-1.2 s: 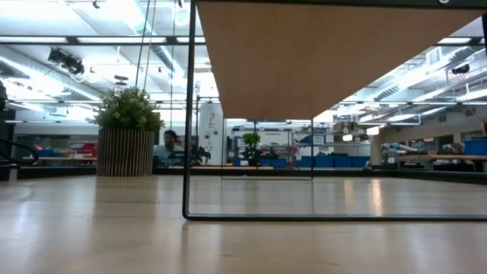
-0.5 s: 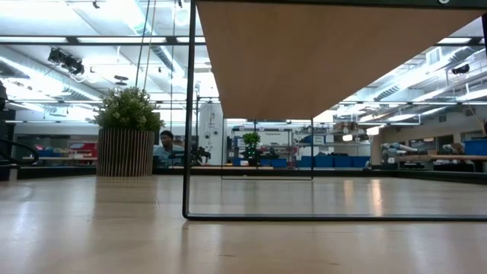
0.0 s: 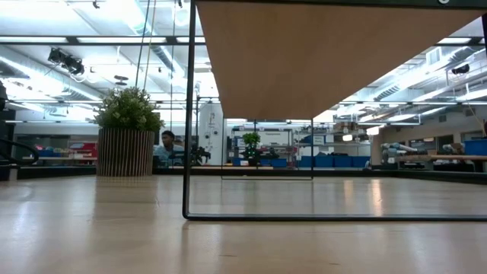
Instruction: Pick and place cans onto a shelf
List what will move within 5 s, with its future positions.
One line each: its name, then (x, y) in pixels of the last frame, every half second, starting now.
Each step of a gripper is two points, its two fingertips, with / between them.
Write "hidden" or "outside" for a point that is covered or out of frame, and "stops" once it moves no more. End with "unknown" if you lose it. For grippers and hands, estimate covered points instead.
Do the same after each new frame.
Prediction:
left gripper: outside outside outside (209, 0)/(196, 20) (193, 9)/(179, 30) (173, 20)/(159, 44) (153, 31)/(139, 57) (134, 42)/(123, 72) (131, 67)/(121, 92) (129, 85)/(120, 104) (126, 96)/(121, 102)
right gripper: outside outside outside outside outside outside outside (373, 19)/(377, 46) (382, 41)/(385, 68) (376, 61)/(374, 83) (371, 76)/(371, 85)

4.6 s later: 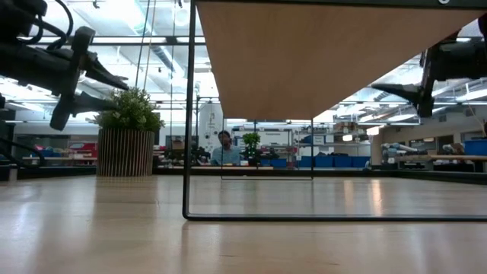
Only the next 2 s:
left gripper: (129, 88)/(119, 107) (125, 98)/(122, 101) stops
right gripper: (374, 65)/(371, 86) (370, 78)/(371, 85) stops

